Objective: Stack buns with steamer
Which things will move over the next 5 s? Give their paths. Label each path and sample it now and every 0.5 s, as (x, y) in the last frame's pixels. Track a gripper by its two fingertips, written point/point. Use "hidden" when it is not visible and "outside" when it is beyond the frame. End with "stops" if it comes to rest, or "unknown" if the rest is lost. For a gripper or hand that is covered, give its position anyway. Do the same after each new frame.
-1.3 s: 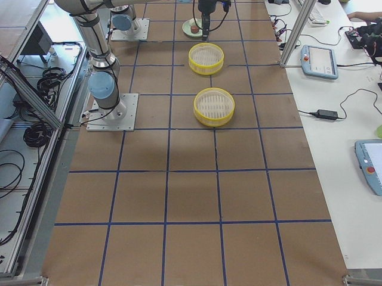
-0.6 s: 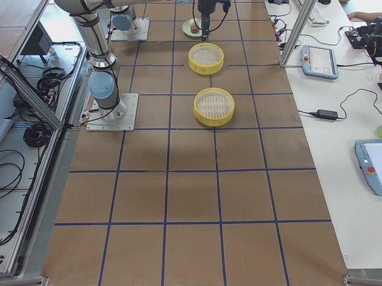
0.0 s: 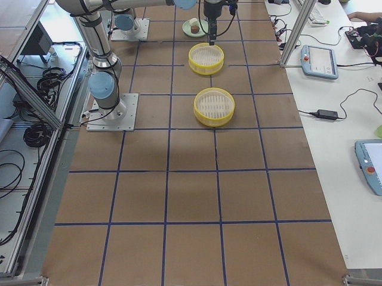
yellow steamer basket: (214, 107) (214, 107) (214, 107) (214, 107) (214, 107) (214, 104) (214, 99) (214, 90) (214, 71) (211, 63) (209, 54)
white bun: (193, 22) (193, 22) (193, 22) (194, 21) (196, 18) (198, 23) (201, 37) (204, 47) hidden hidden hidden
left gripper: outside outside outside (198, 21)/(199, 18) (199, 18)/(199, 15) (200, 22)/(201, 20) (204, 35)/(204, 32) (206, 43)/(206, 40) (208, 36)/(208, 33) outside outside
right gripper: (212, 45)/(212, 42) (212, 75)/(212, 72) (213, 105)/(213, 101) (213, 122)/(213, 118) (212, 122)/(212, 118) (212, 119)/(212, 116) (214, 114)/(214, 111) (215, 105)/(215, 103) (212, 85)/(212, 82) (209, 75)/(209, 72) (206, 64)/(206, 62)

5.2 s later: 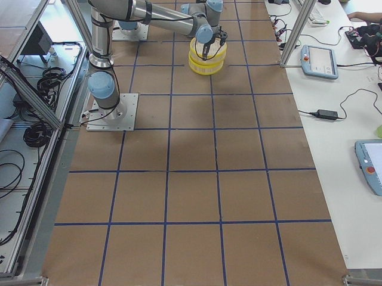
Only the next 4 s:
right gripper: (204, 60)/(204, 58) (204, 61)/(204, 58) (204, 61)/(204, 59) (204, 62)/(204, 59) (200, 54)/(200, 51) (195, 46)/(195, 42) (192, 40)/(193, 37) (195, 40)/(195, 37) (196, 39)/(197, 36)

